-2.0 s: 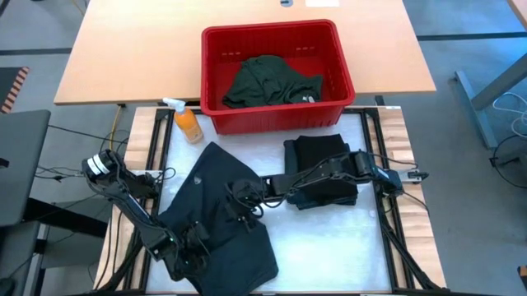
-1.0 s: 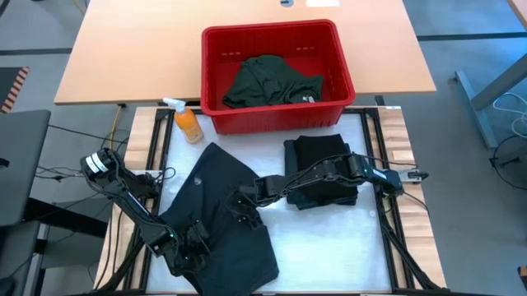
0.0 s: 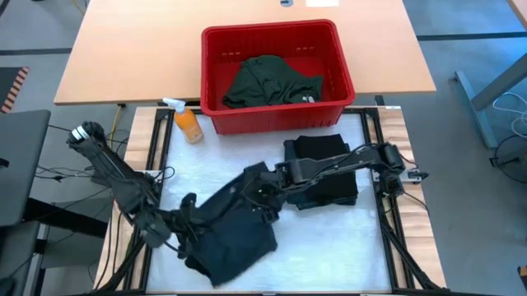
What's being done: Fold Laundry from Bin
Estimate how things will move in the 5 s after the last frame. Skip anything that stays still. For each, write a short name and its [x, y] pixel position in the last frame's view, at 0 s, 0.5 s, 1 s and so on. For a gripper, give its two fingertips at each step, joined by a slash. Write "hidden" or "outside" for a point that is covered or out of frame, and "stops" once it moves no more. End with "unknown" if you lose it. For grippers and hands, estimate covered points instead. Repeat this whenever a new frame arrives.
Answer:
dark navy shorts: [230, 227] [223, 202] [216, 179] [234, 217] [229, 223] [225, 225] [222, 224] [229, 230] stops
left gripper: [206, 229]/[205, 232] [194, 208]/[193, 211] [191, 187]/[191, 190] [210, 249]/[213, 253] [205, 259]/[207, 262] [195, 260]/[198, 263] [189, 256]/[192, 260] [200, 249]/[204, 257] [196, 236]/[198, 246] [187, 221]/[185, 232] [178, 206]/[173, 219]
right gripper: [258, 206]/[260, 209] [252, 176]/[254, 179] [249, 167]/[249, 170] [269, 241]/[269, 244] [273, 244]/[273, 247] [271, 244]/[271, 248] [266, 245]/[266, 248] [276, 251]/[276, 256] [274, 247]/[275, 254] [269, 239]/[270, 250] [264, 232]/[265, 245]

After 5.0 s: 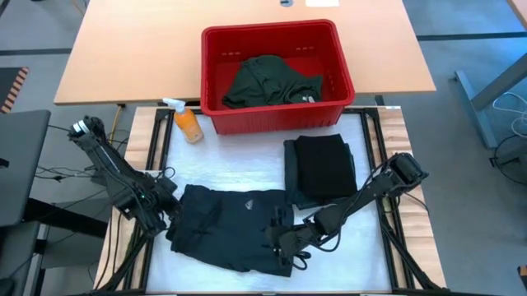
left gripper: [178, 206]/[173, 219] [193, 210]/[186, 224] [202, 211]/[194, 225] [203, 211]/[195, 224] [201, 208]/[192, 220] [200, 209]/[192, 221] [188, 205]/[179, 219] [185, 221]/[177, 234] [192, 226]/[184, 238] [193, 229]/[189, 236] [194, 230]/[192, 234]

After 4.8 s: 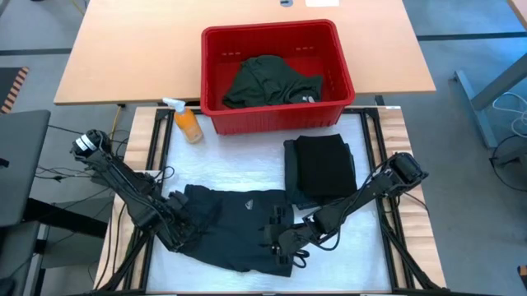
dark navy shorts: [232, 229] [233, 229] [236, 228] [237, 224] [231, 220] [243, 230] [255, 238] [264, 241] stops
left gripper: [194, 231]/[192, 235] [193, 228]/[191, 232] [195, 226]/[194, 229] [199, 221]/[197, 224] [204, 210]/[203, 213] [247, 222]/[245, 225] [283, 231]/[281, 235] [288, 228]/[285, 234] [265, 227]/[264, 238] [231, 227]/[234, 236] [221, 208]/[223, 211]
right gripper: [259, 229]/[261, 245] [258, 232]/[261, 247] [260, 237]/[263, 252] [262, 242]/[265, 258] [267, 242]/[268, 258] [280, 240]/[280, 256] [290, 240]/[291, 255] [291, 246]/[292, 258] [287, 248]/[288, 260] [268, 246]/[269, 256] [248, 248]/[250, 254]

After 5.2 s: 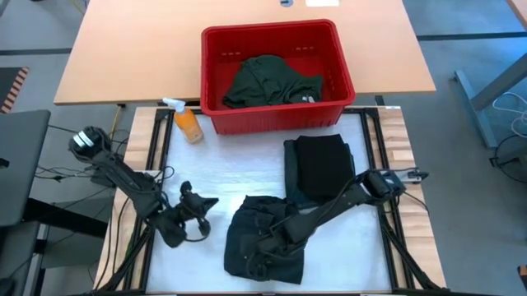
dark navy shorts: [264, 241] [278, 243] [296, 244] [296, 244] [296, 245] [289, 245] [290, 241] [297, 238] [304, 235] [303, 237] [292, 247]
left gripper: [218, 199]/[219, 201] [218, 203]/[219, 206] [220, 207]/[220, 209] [220, 209]/[220, 211] [220, 209]/[220, 211] [220, 209]/[220, 211] [220, 209]/[220, 211] [220, 209]/[221, 212] [221, 210]/[222, 213] [222, 215]/[222, 217] [223, 225]/[223, 228]
right gripper: [245, 252]/[246, 257] [263, 261]/[265, 265] [293, 255]/[295, 258] [301, 246]/[303, 249] [296, 247]/[298, 251] [288, 246]/[290, 249] [284, 234]/[286, 238] [295, 231]/[297, 235] [306, 228]/[308, 232] [308, 230]/[310, 233] [296, 237]/[298, 240]

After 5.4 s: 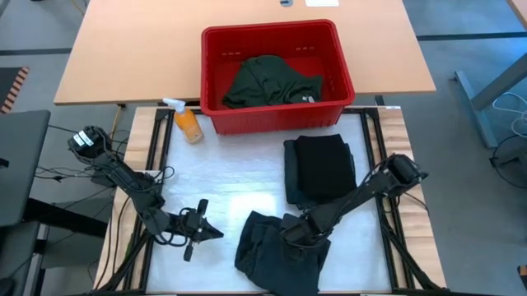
dark navy shorts: [282, 255] [282, 255] [275, 260] [275, 255] [278, 247] [278, 245] [278, 245] [278, 245] [278, 245] [279, 242] [280, 231]
left gripper: [223, 234]/[223, 236] [223, 234]/[223, 236] [223, 234]/[223, 236] [223, 234]/[223, 236] [224, 232]/[224, 234] [226, 225]/[226, 231] [230, 218]/[232, 226] [249, 240]/[246, 251] [252, 241]/[248, 248] [253, 234]/[251, 237] [256, 225]/[255, 229]
right gripper: [286, 243]/[288, 246] [282, 245]/[285, 247] [278, 250]/[282, 252] [282, 242]/[285, 245] [284, 235]/[287, 238] [284, 234]/[287, 238] [298, 228]/[301, 239] [312, 256]/[315, 271] [310, 257]/[311, 271] [300, 254]/[299, 258] [301, 235]/[300, 239]

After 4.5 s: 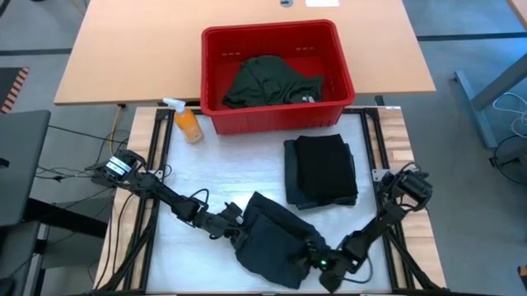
dark navy shorts: [279, 242] [280, 231] [287, 210] [302, 171] [311, 166] [318, 169] [325, 173] stops
left gripper: [253, 234]/[251, 237] [256, 225]/[255, 229] [263, 204]/[263, 207] [277, 162]/[277, 165] [297, 158]/[297, 161] [314, 165]/[314, 169] [329, 173]/[329, 177] [331, 179]/[331, 182] [330, 181]/[330, 185] [329, 180]/[327, 186] [326, 177]/[324, 185]
right gripper: [300, 254]/[299, 258] [301, 235]/[300, 239] [308, 200]/[308, 204] [324, 142]/[324, 145] [325, 124]/[327, 127] [326, 123]/[330, 126] [329, 125]/[336, 129] [340, 137]/[349, 143] [340, 158]/[350, 162] [339, 162]/[349, 166] [338, 161]/[348, 166]

